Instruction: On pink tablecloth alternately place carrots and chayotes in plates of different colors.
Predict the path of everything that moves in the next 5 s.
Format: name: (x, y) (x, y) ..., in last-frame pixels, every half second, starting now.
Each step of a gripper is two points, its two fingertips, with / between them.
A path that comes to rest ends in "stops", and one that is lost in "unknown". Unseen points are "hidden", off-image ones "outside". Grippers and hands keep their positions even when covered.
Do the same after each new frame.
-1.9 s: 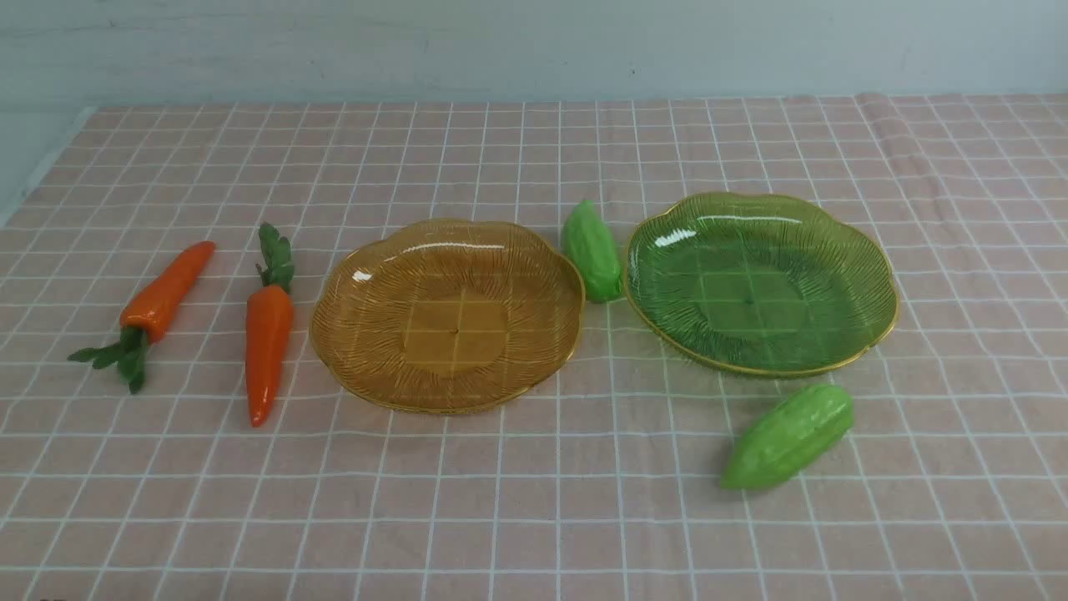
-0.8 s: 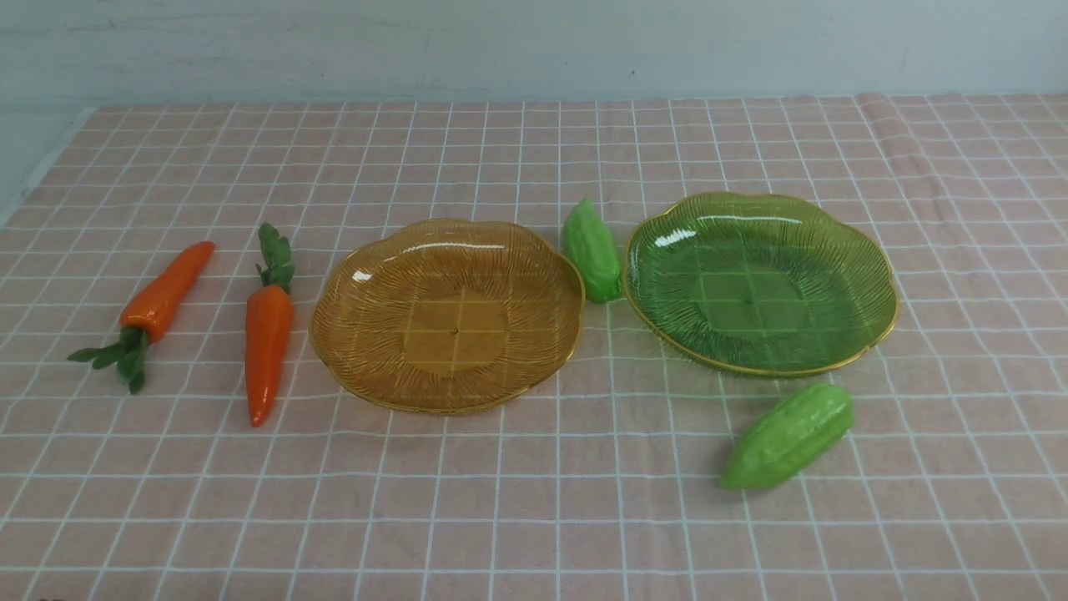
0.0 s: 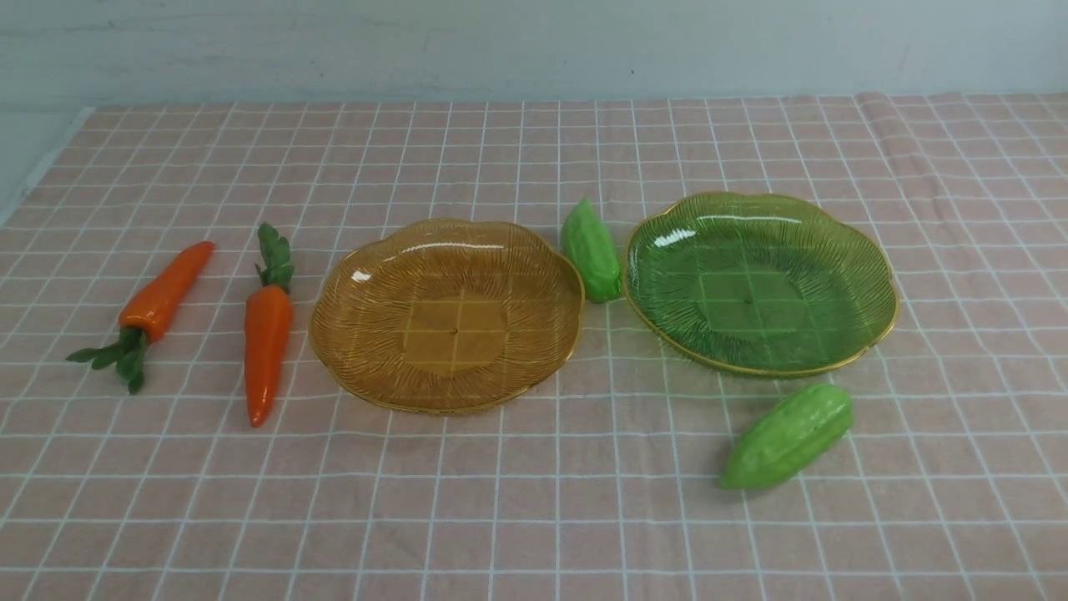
orange carrot with broad leaves: (267, 329) (267, 329) (267, 329) (267, 329) (267, 329) (267, 331) (403, 248) (448, 296) (452, 312) stops
orange carrot with branching leaves: (152, 311) (152, 311) (152, 311) (152, 311) (152, 311) (152, 311) (152, 311) (152, 311) (152, 311) (152, 311) (254, 276)
robot's left gripper: outside (49, 452)/(49, 452) (161, 468)/(161, 468) (239, 303)/(250, 301) (245, 376)/(298, 375) (240, 364)/(261, 364) (418, 293)/(440, 294) (267, 286)/(290, 288) (127, 251)/(134, 251) (135, 283)/(202, 288) (144, 305)/(175, 305)

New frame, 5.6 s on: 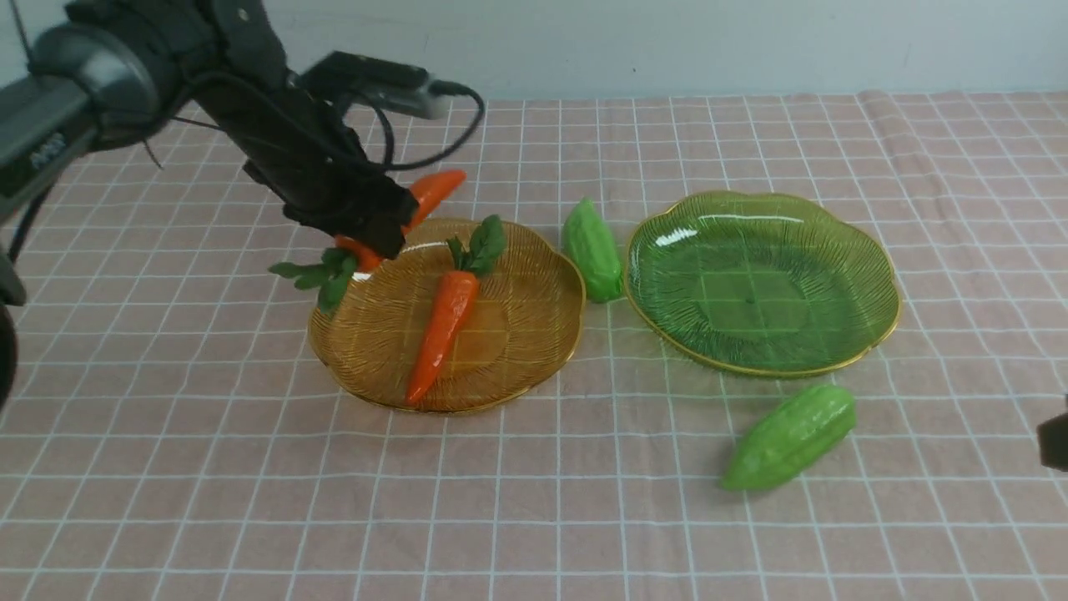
orange carrot with branching leaves: (376, 235) (411, 322) stops
green chayote: (789, 436) (789, 436) (789, 436) (802, 445) (818, 456) (871, 424) (899, 313) (816, 248) (776, 269) (781, 270) (787, 270)
robot's left gripper: (375, 239)/(400, 246) (378, 279)/(426, 289) (411, 170)/(418, 171) (533, 219)/(534, 220) (513, 221)/(513, 222) (513, 221)/(513, 222) (499, 216)/(500, 217) (499, 216)/(499, 217) (431, 174)/(432, 174) stops
robot's right gripper: (1051, 461)/(1056, 461) (972, 431)/(1008, 437) (831, 392)/(926, 403) (789, 408)/(880, 440) (763, 423)/(847, 460) (798, 475)/(856, 495) (879, 290)/(947, 300) (776, 246)/(839, 245) (662, 152)/(726, 151) (566, 196)/(622, 188) (570, 237)/(617, 216)

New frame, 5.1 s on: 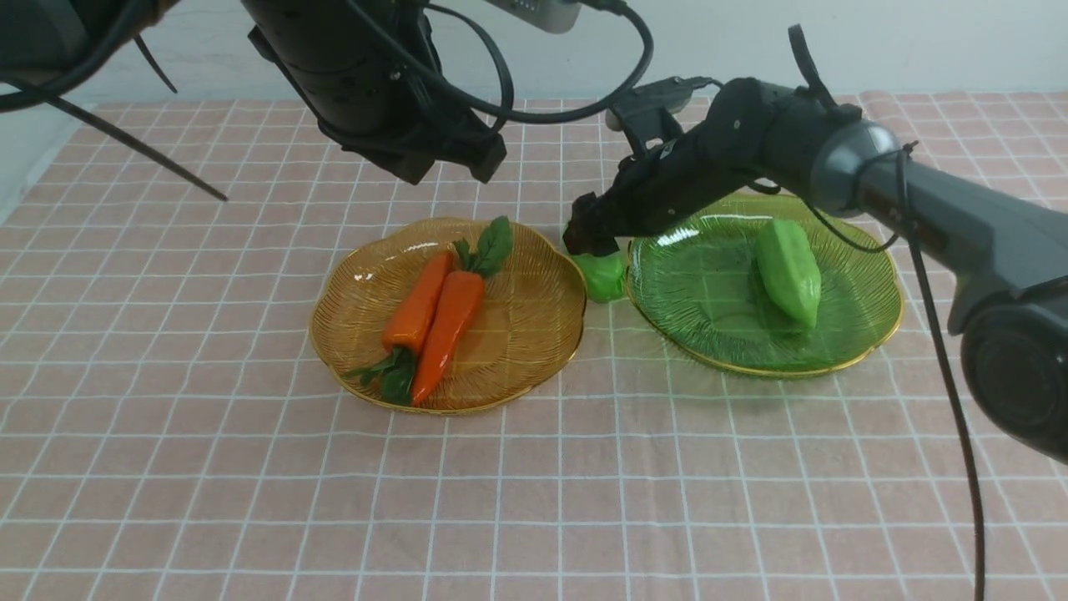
green chayote: (597, 254) (598, 254) (598, 253) (597, 252) (595, 251) (592, 252) (590, 237) (621, 228) (697, 272) (746, 303) (754, 314)
robot's left gripper: (428, 173)/(429, 173) (428, 173)/(429, 173) (428, 173)/(429, 173) (428, 173)/(429, 173) (427, 173)/(428, 173) (446, 181)/(446, 182) (425, 136)/(425, 137) (389, 84)/(390, 84) (372, 61)/(373, 62) (369, 52)/(370, 52) (98, 46)/(99, 47)
robot's right gripper: (565, 251)/(611, 231) (541, 232)/(588, 217) (548, 259)/(591, 238) (549, 254)/(592, 231) (556, 254)/(597, 226) (547, 263)/(588, 239) (550, 259)/(584, 244) (557, 197)/(595, 183) (679, 237)/(724, 224) (689, 257)/(752, 238) outside

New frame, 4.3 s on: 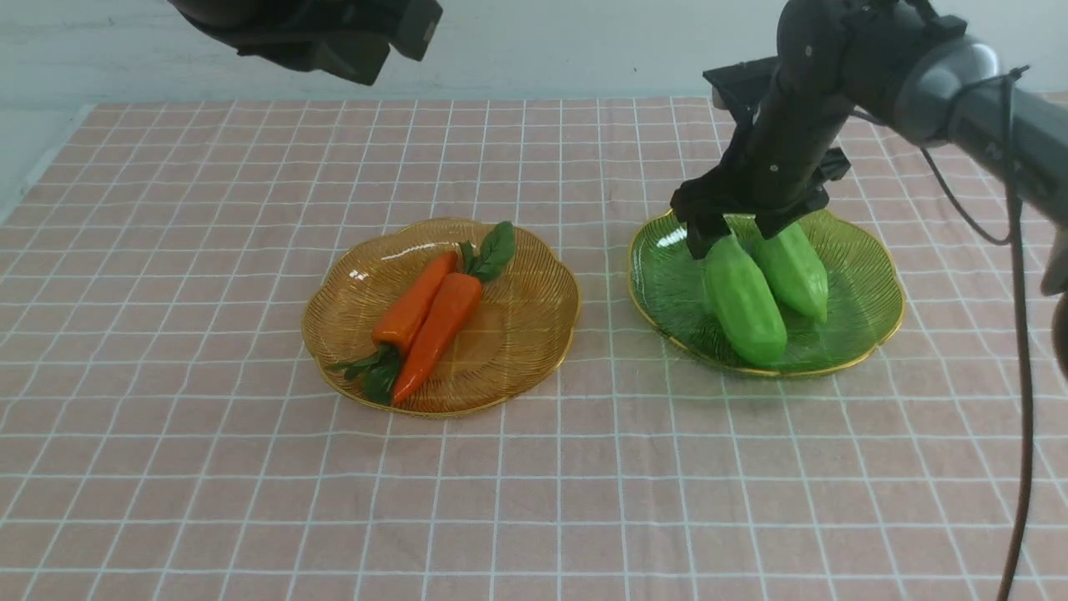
robot's left gripper: (383, 69)/(384, 69) outside outside outside outside outside outside (46, 590)/(47, 590) outside stops
robot's right gripper: (689, 258)/(744, 242) (687, 112)/(752, 107) (968, 150)/(979, 149) outside outside outside stops

